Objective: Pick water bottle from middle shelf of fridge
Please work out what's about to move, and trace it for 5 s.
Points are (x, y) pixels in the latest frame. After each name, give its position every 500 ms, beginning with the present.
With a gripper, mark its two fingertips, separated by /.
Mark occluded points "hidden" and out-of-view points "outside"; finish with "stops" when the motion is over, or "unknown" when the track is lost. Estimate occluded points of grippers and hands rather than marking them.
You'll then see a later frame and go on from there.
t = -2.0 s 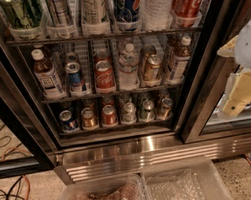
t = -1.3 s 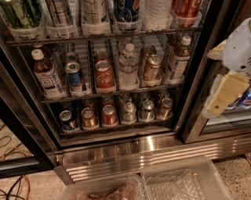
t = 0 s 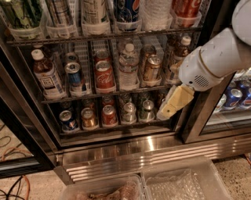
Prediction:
robot gripper with yellow fingers: (159, 117)/(170, 68) (148, 116)/(165, 75) (136, 116)/(160, 77) (126, 112)/(153, 75) (124, 109)/(151, 75) (118, 105)/(148, 75) (111, 100)/(146, 74) (108, 97)/(144, 73) (107, 95)/(146, 74) (108, 94)/(143, 77) (110, 92)/(141, 77)

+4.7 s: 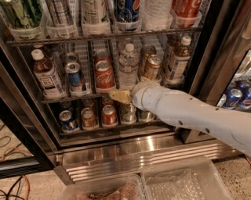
robot gripper with yellow fingers: (109, 93)/(142, 78) (110, 91)/(141, 76) (112, 88)/(140, 75) (114, 84)/(139, 72) (115, 79)/(138, 70) (117, 76)/(137, 68) (117, 76)/(135, 68) (117, 75)/(135, 68) (117, 75)/(134, 67) (117, 73)/(134, 66) (118, 72)/(135, 65)

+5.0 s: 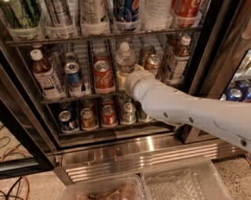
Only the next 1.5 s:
clear plastic water bottle: (126, 65) (127, 63) (128, 62) (131, 70)
robot gripper with yellow fingers: (118, 72)/(135, 65) (118, 71)/(137, 63) (118, 71)/(138, 62) (121, 79)/(142, 68)

